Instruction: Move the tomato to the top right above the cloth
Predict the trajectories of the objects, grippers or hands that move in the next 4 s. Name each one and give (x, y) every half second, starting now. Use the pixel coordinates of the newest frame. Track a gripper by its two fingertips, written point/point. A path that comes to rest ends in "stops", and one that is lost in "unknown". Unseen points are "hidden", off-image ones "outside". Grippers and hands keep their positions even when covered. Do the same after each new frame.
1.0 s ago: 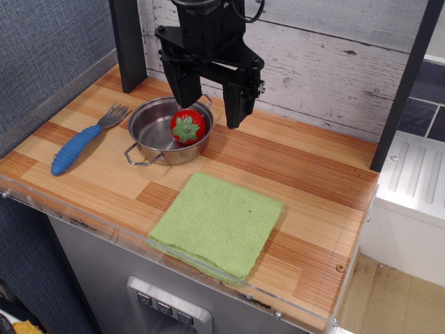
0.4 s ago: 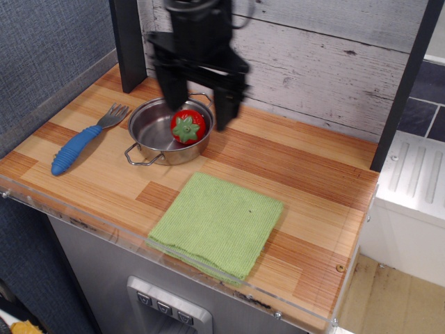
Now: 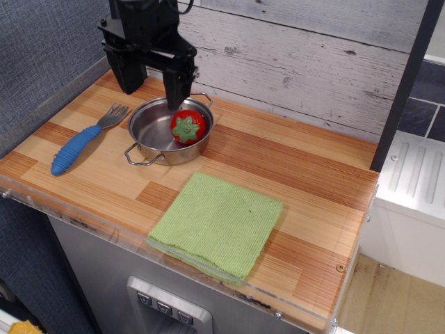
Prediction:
red toy tomato: (188, 127) (188, 127) (188, 127) (190, 125) (190, 106) (231, 99) (286, 125) (297, 141) (300, 148)
small steel pot: (170, 131) (170, 131) (170, 131) (180, 131) stops
black robot gripper: (131, 90)/(175, 109) (142, 104)/(182, 121) (166, 115)/(205, 133) (168, 125)/(206, 143) (170, 111)/(208, 127) (210, 106)/(249, 122) (265, 131)/(304, 149) (274, 134)/(314, 153) (274, 121)/(321, 142)

